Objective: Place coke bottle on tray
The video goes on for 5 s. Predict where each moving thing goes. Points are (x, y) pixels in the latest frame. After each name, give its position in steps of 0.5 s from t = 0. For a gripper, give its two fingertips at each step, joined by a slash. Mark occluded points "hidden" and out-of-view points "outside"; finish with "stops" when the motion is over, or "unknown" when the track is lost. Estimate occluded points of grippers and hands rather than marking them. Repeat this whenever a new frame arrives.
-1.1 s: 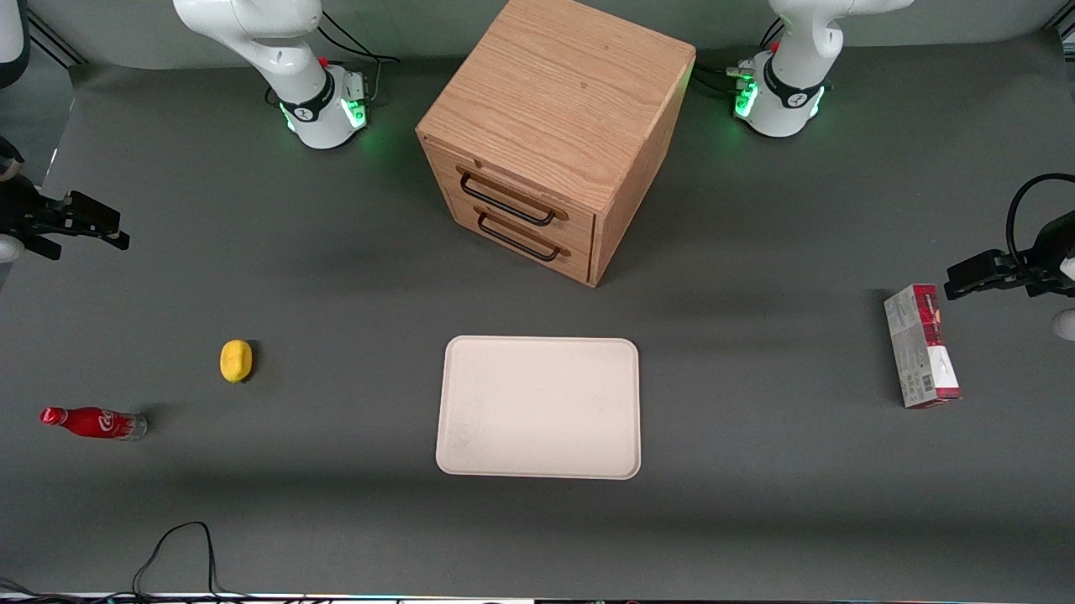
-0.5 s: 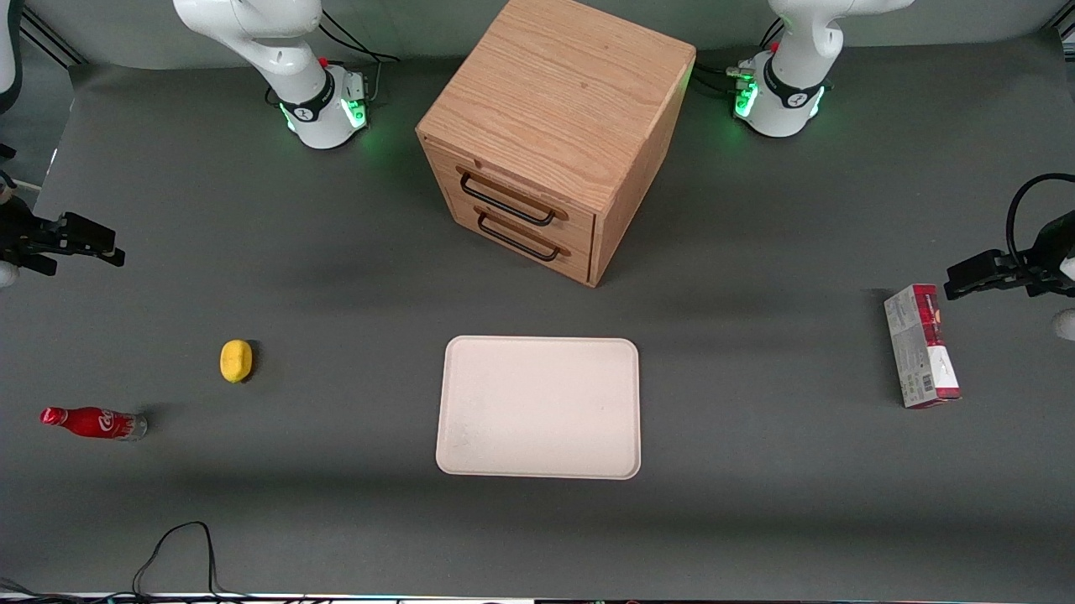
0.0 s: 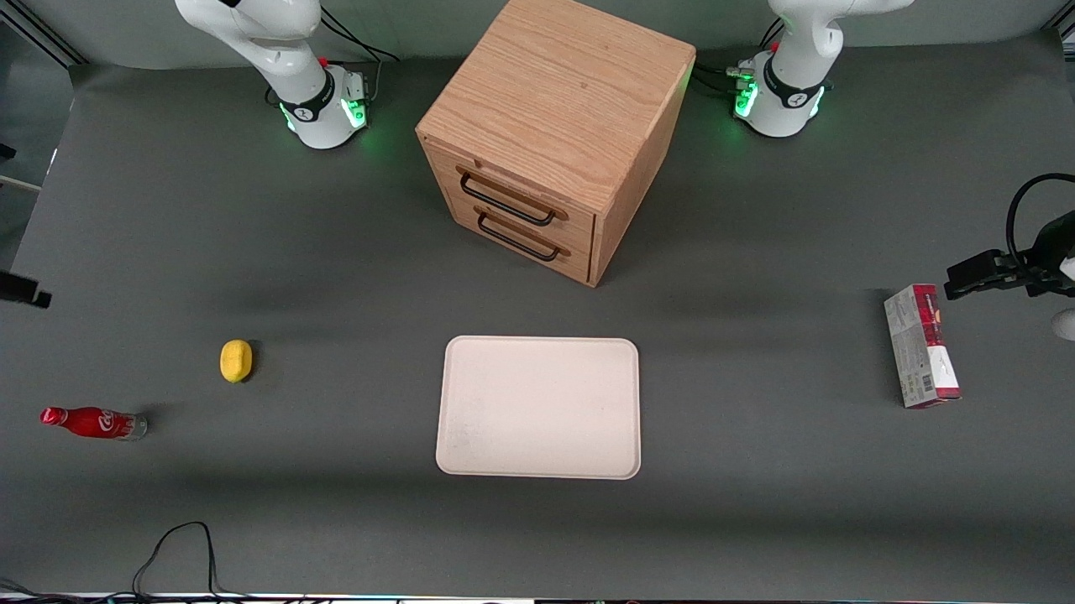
red coke bottle: (96, 423) (96, 423) (96, 423) (96, 423) (95, 423) (89, 427) (141, 392) (252, 385) (377, 395) (415, 410) (438, 426)
gripper: outside/(49, 301) outside/(27, 362) (24, 403)/(76, 400) (37, 419)/(87, 413) (59, 418)/(81, 415) (51, 424)/(69, 422) (91, 378)/(110, 381) (225, 356)/(244, 362) (360, 375)/(379, 380) (419, 403)/(437, 407) (436, 415)/(453, 418)

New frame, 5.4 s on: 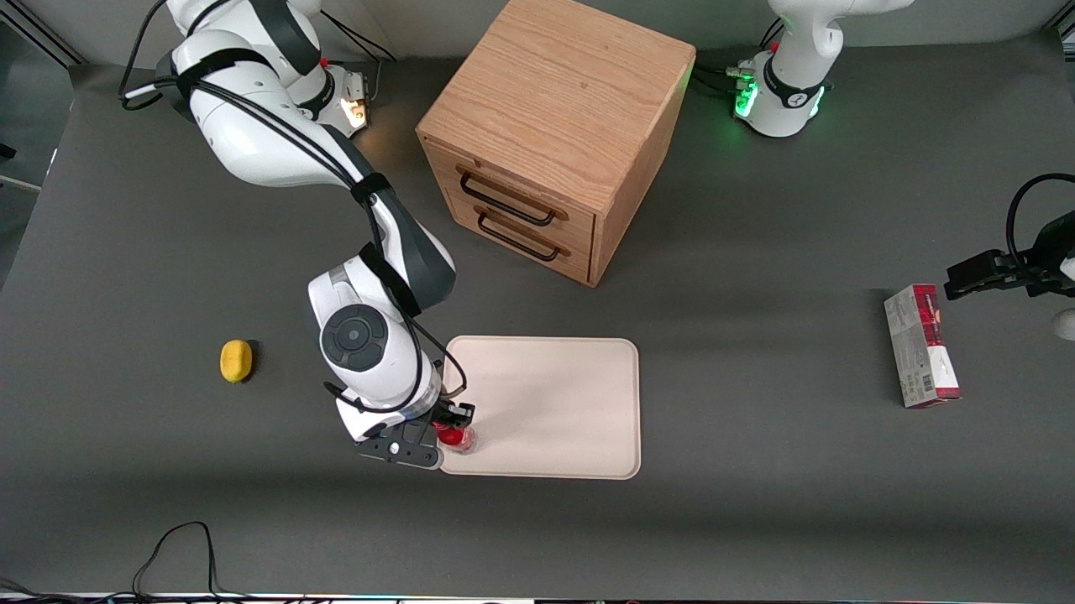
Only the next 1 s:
gripper: (436, 421)/(454, 424) (410, 423)/(460, 433) (289, 382)/(349, 381)

